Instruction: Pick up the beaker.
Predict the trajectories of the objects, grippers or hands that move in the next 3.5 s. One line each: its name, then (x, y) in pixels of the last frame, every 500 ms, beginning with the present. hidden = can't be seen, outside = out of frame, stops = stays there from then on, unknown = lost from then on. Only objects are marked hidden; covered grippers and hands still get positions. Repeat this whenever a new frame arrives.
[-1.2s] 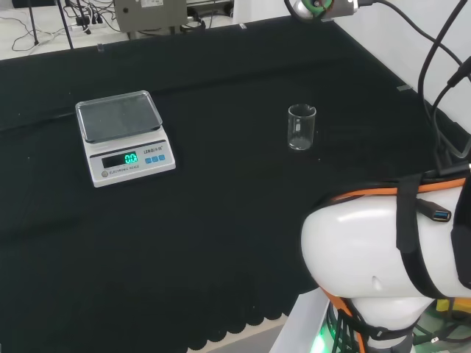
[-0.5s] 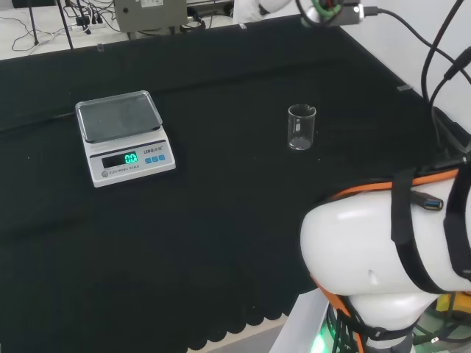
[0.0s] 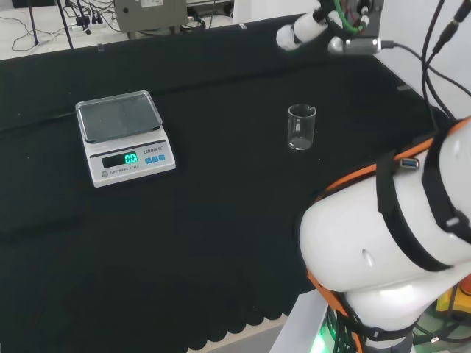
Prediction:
robot's hand: (295, 9) (296, 47) (291, 80) (289, 94) (296, 96) (296, 108) (295, 113) (296, 123)

